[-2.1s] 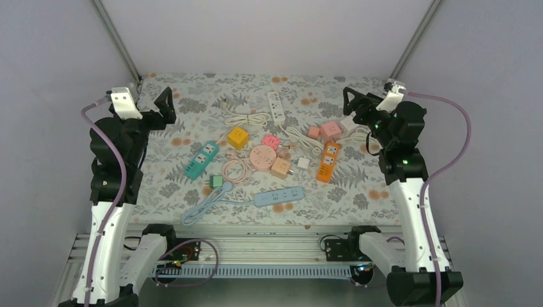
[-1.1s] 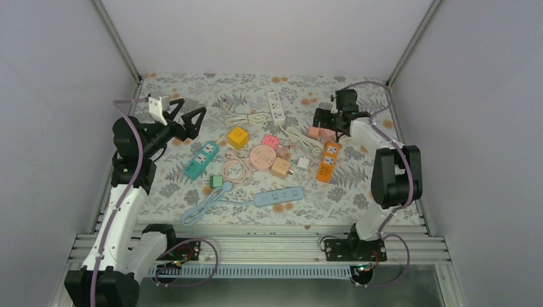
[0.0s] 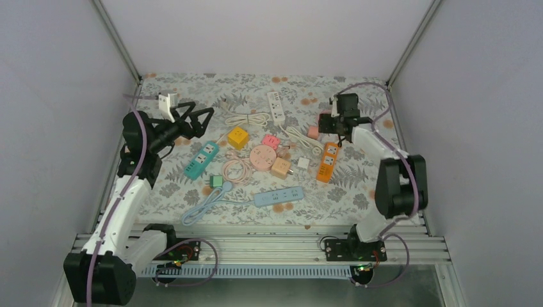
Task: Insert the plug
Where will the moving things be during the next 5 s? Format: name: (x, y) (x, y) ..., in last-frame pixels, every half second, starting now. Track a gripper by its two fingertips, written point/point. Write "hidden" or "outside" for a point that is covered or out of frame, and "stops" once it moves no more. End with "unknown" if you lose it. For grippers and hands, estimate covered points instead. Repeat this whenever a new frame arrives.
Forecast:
large pink cube adapter: (327, 118) (288, 109) (273, 111) (275, 102) (269, 105) (269, 111) (268, 123) (267, 133) (268, 133) (273, 119) (279, 101)
robot's left gripper: (195, 103)/(213, 110) (233, 110)/(245, 119) (253, 110)/(266, 118) (255, 107)/(272, 107) (261, 106)/(274, 107) (263, 104)/(274, 112) (267, 120)/(269, 139) (267, 127)/(266, 146) (266, 127)/(265, 147) (257, 109)/(265, 139) (254, 95)/(270, 125)
robot's right gripper: (319, 122)/(336, 123) (287, 112)/(295, 110) (269, 117)/(278, 114) (269, 110)/(285, 103) (261, 114)/(277, 106) (265, 122)/(287, 106) (273, 129)/(284, 99) (271, 147)/(275, 118) (267, 146)/(268, 128) (270, 129)/(278, 111) (277, 102)/(290, 99)

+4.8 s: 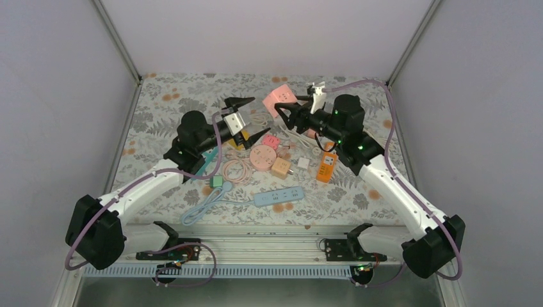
large pink cube adapter: (280, 101) (276, 102) (271, 103) (268, 106) (268, 105) (275, 103) (279, 102) hidden hidden (284, 114) (284, 114)
robot's left gripper: (254, 99)/(270, 128) (259, 97)/(275, 126) (265, 97)/(277, 119) (264, 100)/(273, 118) (236, 94)/(257, 113) (195, 100)/(222, 99) (195, 108)/(221, 107) (197, 110)/(223, 109) stops
robot's right gripper: (276, 105)/(289, 99) (274, 103)/(286, 104) (268, 107)/(279, 108) (263, 109)/(277, 109) (271, 96)/(286, 97) (275, 109)/(290, 107) (272, 108)/(286, 107) (273, 109)/(287, 108) (273, 109)/(287, 107) (279, 111)/(294, 109) (279, 111)/(293, 110)

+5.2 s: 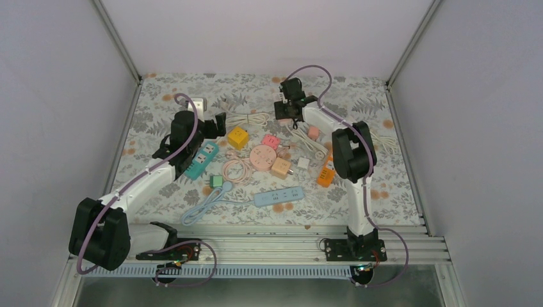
peach cube adapter: (281, 168) (281, 168) (281, 168) (281, 168) (281, 168) hidden hidden (265, 131) (253, 121) (245, 113) (244, 112)
robot's left gripper: (199, 113)/(225, 114) (199, 114)/(225, 114) (199, 111)/(225, 112) (197, 107)/(223, 108) (202, 107)/(227, 110) (203, 108)/(228, 111) (203, 109)/(228, 112) (213, 114)/(234, 121) (224, 114)/(235, 125) (236, 116)/(237, 123) (240, 119)/(239, 125)
robot's right gripper: (279, 112)/(293, 110) (279, 110)/(293, 108) (276, 110)/(298, 108) (277, 130)/(298, 128) (269, 163)/(291, 157) (269, 175)/(287, 167) (271, 169)/(285, 162) (262, 141)/(277, 137) (250, 125)/(257, 122) (245, 117)/(246, 115) (244, 117)/(245, 116)

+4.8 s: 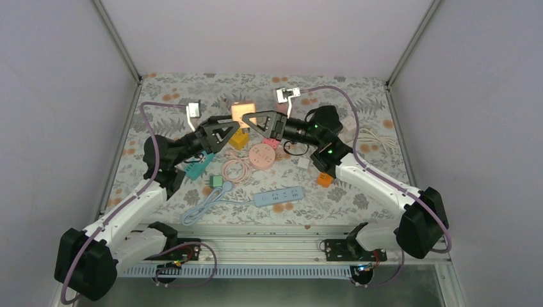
peach cube adapter: (243, 114) (244, 109) (252, 105) (260, 117) (262, 126) (262, 130) (262, 134) (269, 134) (271, 137) (273, 141) (275, 146)
robot's left gripper: (239, 117)/(238, 125) (241, 118)/(240, 123) (244, 106)/(249, 117) (252, 115)/(255, 133) (255, 122)/(254, 141) (254, 126)/(253, 145) (255, 127)/(254, 146) (231, 105)/(248, 126) (178, 102)/(209, 109) stops
robot's right gripper: (244, 117)/(245, 116) (243, 116)/(245, 115) (249, 110)/(263, 104) (259, 124)/(274, 99) (261, 139)/(268, 111) (260, 150)/(263, 123) (260, 147)/(262, 128) (265, 144)/(274, 128) (265, 146)/(277, 136) (270, 148)/(280, 137) (269, 156)/(278, 146)

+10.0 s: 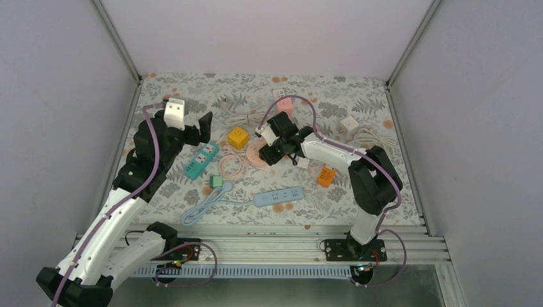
peach cube adapter: (266, 148) hidden hidden hidden (268, 154) (269, 158) stops
robot's right gripper: (262, 158)/(272, 149) (260, 157)/(272, 148) (260, 160)/(272, 150) (266, 166)/(277, 156) (265, 166)/(276, 156) (264, 164)/(274, 154) (271, 173)/(287, 157) (296, 138)/(317, 140) (298, 161)/(317, 165) (300, 160)/(311, 163) (298, 135)/(310, 137)

